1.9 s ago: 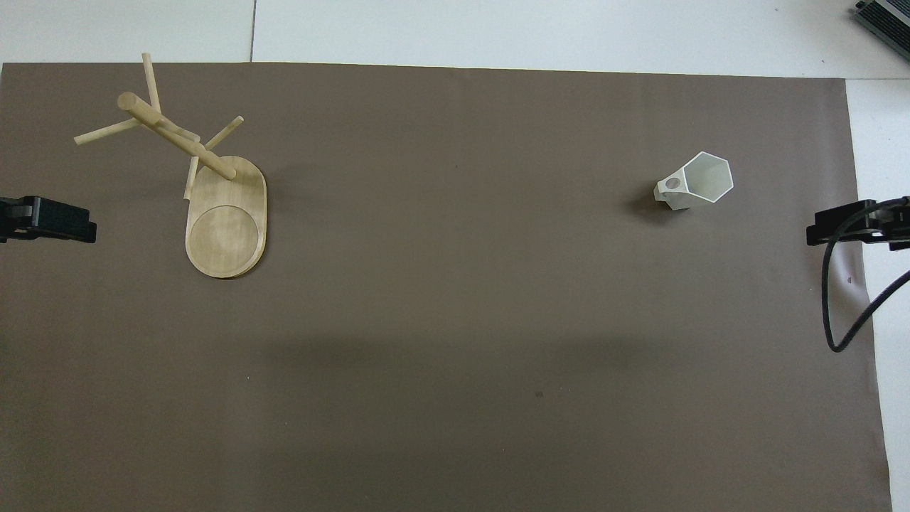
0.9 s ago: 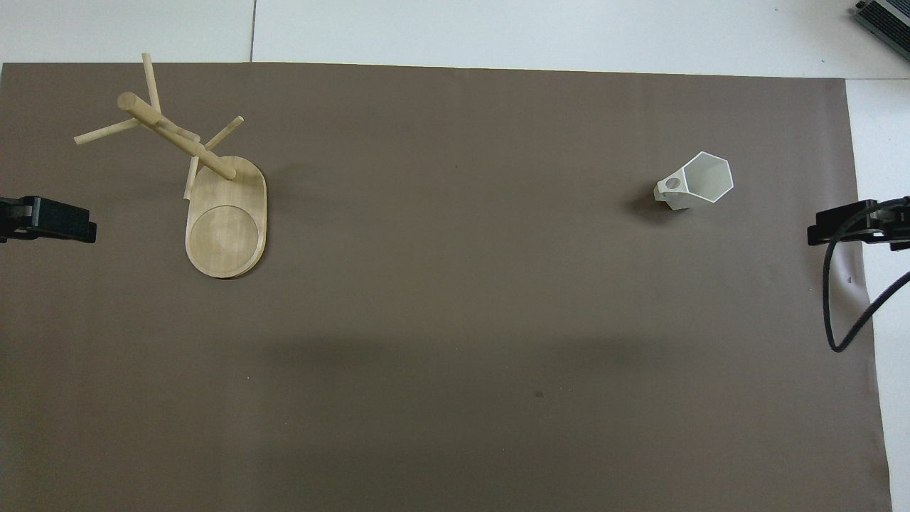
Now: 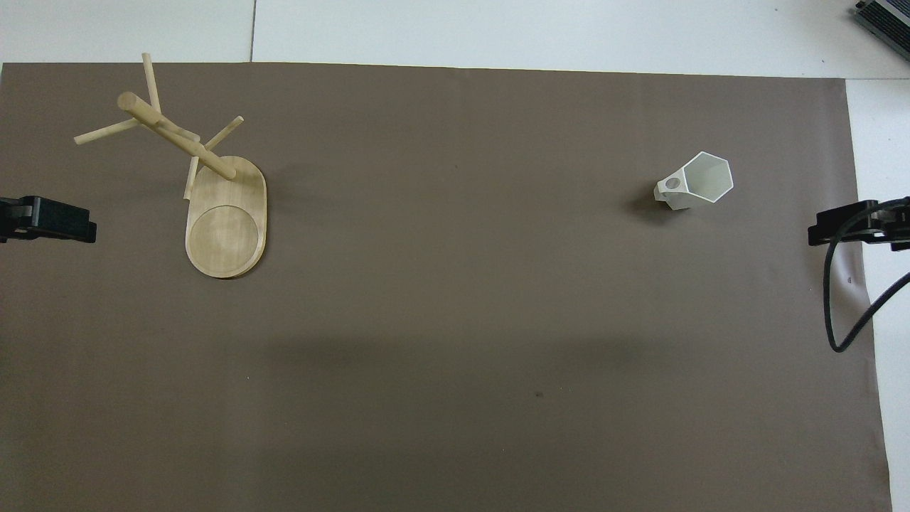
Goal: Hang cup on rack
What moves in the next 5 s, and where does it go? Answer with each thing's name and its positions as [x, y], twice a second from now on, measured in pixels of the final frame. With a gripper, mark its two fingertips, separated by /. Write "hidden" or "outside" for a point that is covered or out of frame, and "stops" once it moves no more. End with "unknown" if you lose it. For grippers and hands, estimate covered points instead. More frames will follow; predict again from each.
robot's left gripper: [85, 231]/[1, 232] [85, 231]/[1, 232] [85, 231]/[1, 232] [85, 231]/[1, 232] [85, 231]/[1, 232] [86, 232]/[1, 233] [86, 236]/[2, 237] [86, 237]/[2, 238] [106, 246]/[26, 247] [114, 237]/[36, 248] [118, 233]/[42, 246]
robot's right gripper: [893, 242]/[816, 236] [893, 242]/[816, 237] [894, 210]/[817, 208] [877, 182]/[807, 178] [846, 161]/[783, 156] [823, 151]/[765, 146] [806, 156]/[749, 153] [784, 168]/[730, 169] [772, 177]/[720, 178] [766, 178]/[715, 180] [755, 174]/[705, 177]

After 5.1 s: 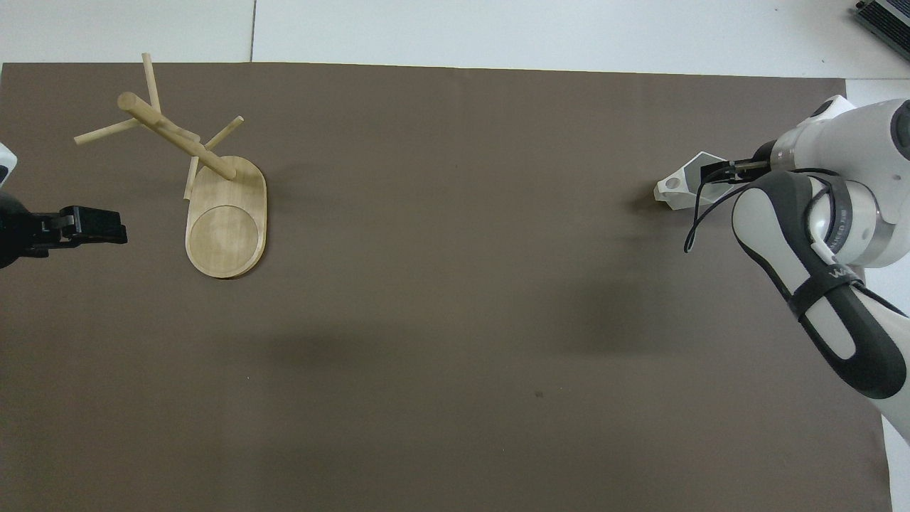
white hexagonal cup: [695, 181] [695, 181] [696, 181] [701, 178] [704, 176] [700, 172] [634, 162] [553, 166] [493, 169] [413, 177] [346, 202]
robot's left gripper: [118, 233]/[42, 247] [118, 233]/[43, 247] [119, 233]/[43, 248] [129, 255]/[55, 270] [131, 275]/[57, 295] [163, 299]/[98, 350] [201, 287]/[162, 362] [207, 253]/[193, 332] [235, 236]/[237, 308] [270, 210]/[287, 276] [267, 198]/[289, 263]
robot's right gripper: [755, 173]/[705, 176] [749, 173]/[708, 175] [737, 174]/[716, 175] [730, 174]/[722, 175] [729, 171]/[727, 171] [714, 162]/[712, 162] [630, 162]/[628, 162] [557, 168]/[555, 168] [501, 170]/[500, 170] [435, 173]/[433, 173] [382, 204]/[380, 203]

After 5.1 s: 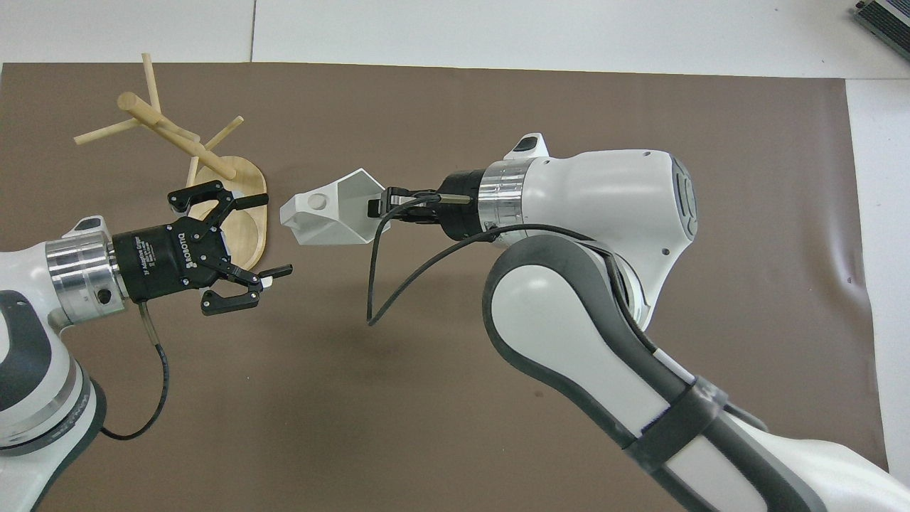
white hexagonal cup: [337, 209] [324, 236] [326, 240] [324, 240] [324, 240] [320, 238] [316, 241] [295, 226] [267, 198] [241, 176] [232, 166]
robot's left gripper: [266, 197]/[289, 263] [287, 203]/[306, 270] [302, 211]/[319, 276] [303, 216]/[319, 281] [312, 226]/[324, 273] [306, 224]/[318, 270] [301, 233]/[312, 278] [274, 223]/[292, 262] [239, 196]/[264, 229] [218, 182]/[247, 212] [207, 172]/[239, 198]
robot's right gripper: [374, 209]/[372, 209] [361, 231]/[359, 231] [362, 235]/[360, 235] [361, 236]/[359, 236] [364, 234]/[361, 234] [375, 229]/[357, 229] [408, 223]/[364, 221] [441, 212]/[389, 206] [533, 170]/[484, 163] [634, 144]/[586, 134] [722, 141]/[670, 135]

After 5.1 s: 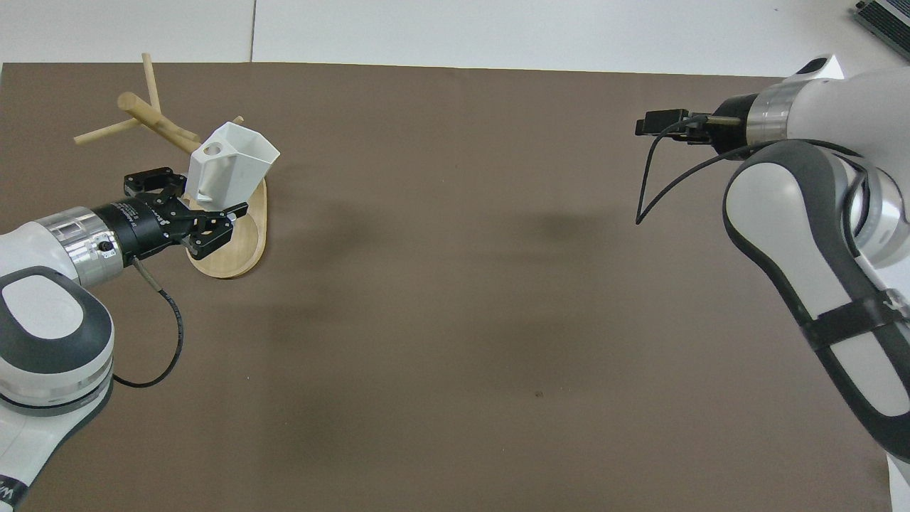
white hexagonal cup: [232, 165] [226, 156] [218, 151] [209, 147] [205, 146] [204, 143] [201, 141] [195, 139] [197, 138] [201, 139] [202, 144]
robot's left gripper: [207, 171]/[239, 197] [204, 166]/[237, 190] [198, 165]/[232, 186] [190, 163]/[225, 181] [185, 163]/[221, 178] [193, 163]/[229, 176] [190, 163]/[226, 174] [185, 163]/[220, 170] [178, 163]/[224, 170] [179, 163]/[229, 172] [160, 173]/[208, 202]
robot's right gripper: [738, 143]/[684, 140] [789, 172]/[730, 172] [816, 205]/[754, 205] [850, 225]/[784, 225] [875, 239]/[805, 237] [874, 237]/[804, 236] [877, 236]/[805, 234] [891, 238]/[819, 233] [896, 234]/[823, 229] stops

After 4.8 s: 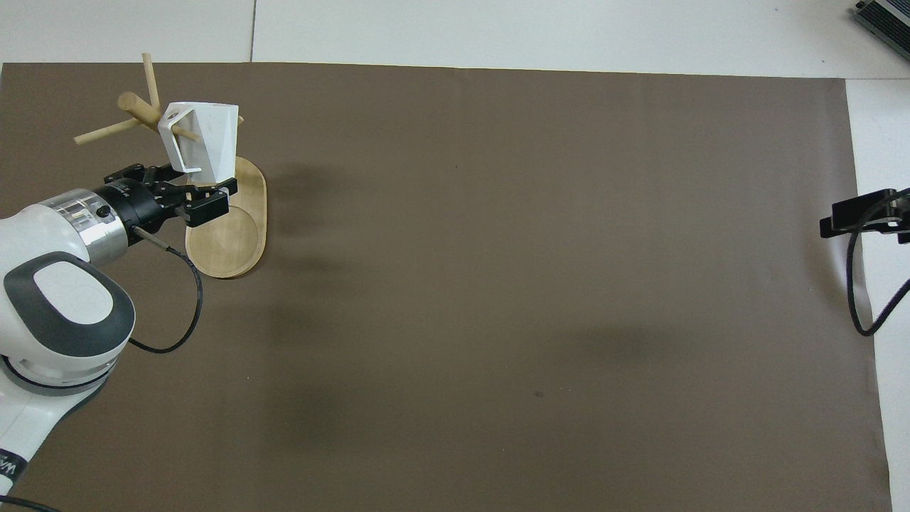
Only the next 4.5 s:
robot's left gripper: [180, 165]/[229, 184] [140, 178]/[185, 220] [100, 171]/[129, 237] [69, 155]/[62, 232] [67, 194]/[5, 245] [45, 228]/outside [54, 231]/outside [76, 227]/outside [80, 229]/outside [82, 233]/outside
robot's right gripper: [900, 235]/[828, 229] outside/[846, 231] outside/[853, 229] stops

